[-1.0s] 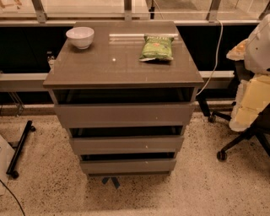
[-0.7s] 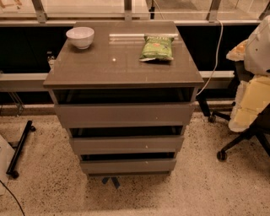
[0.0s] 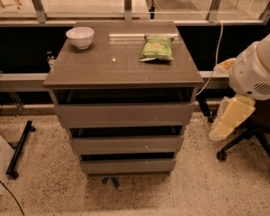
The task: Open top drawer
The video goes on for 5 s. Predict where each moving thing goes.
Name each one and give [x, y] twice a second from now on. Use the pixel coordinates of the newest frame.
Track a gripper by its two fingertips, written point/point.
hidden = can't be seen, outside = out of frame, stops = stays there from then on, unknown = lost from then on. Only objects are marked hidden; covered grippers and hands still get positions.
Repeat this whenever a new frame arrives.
grey top drawer: [125, 111] [125, 111] [125, 111] [125, 111] [125, 111] [125, 111] [125, 111] [125, 111] [125, 111] [126, 116] [125, 122]
robot gripper: [214, 69]/[213, 137] [207, 73]/[202, 138] [200, 76]/[190, 138] [187, 83]/[172, 138] [177, 87]/[160, 136] [174, 94]/[157, 136] [173, 96]/[155, 133] [171, 97]/[154, 128] [165, 97]/[151, 124] [163, 109]/[157, 122] [162, 120]/[160, 128]

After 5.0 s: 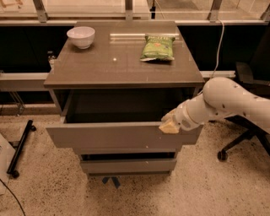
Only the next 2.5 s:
grey top drawer: [125, 122] [124, 126] [124, 124] [124, 125] [124, 127] [124, 129]
robot gripper: [162, 120]/[160, 128] [162, 125]/[159, 139] [166, 117]/[157, 147] [171, 120]/[160, 156] [173, 125]/[163, 156] [172, 132]/[165, 150]

